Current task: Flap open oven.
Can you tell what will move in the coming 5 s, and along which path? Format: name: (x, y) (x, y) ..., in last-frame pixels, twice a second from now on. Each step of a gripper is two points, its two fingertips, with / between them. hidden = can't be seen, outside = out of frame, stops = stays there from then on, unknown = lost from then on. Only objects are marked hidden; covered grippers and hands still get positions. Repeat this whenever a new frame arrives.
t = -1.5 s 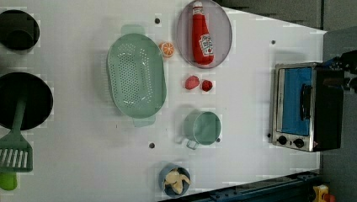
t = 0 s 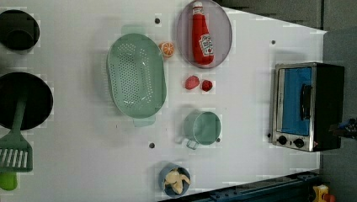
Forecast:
blue oven door with black handle: (296, 102) (296, 102) (296, 102) (296, 102) (296, 102) (296, 102) (295, 102) (290, 101) (280, 101) (267, 100) (263, 100)
robot gripper: (330, 131)/(330, 128) (326, 124)/(326, 121) (323, 116)/(323, 113) (320, 109)/(320, 106) (315, 108)/(315, 105) (309, 106)/(309, 103) (305, 105)/(305, 102) (294, 103)/(294, 100) (275, 100)/(275, 98) (255, 102)/(255, 99) (247, 104)/(247, 101)

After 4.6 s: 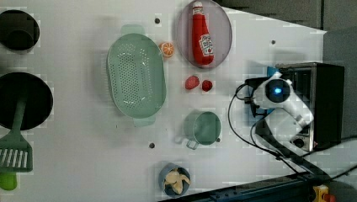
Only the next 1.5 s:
robot gripper: (253, 102)/(253, 99) (247, 103)/(247, 100) (252, 91)/(252, 88) (255, 84)/(255, 81)

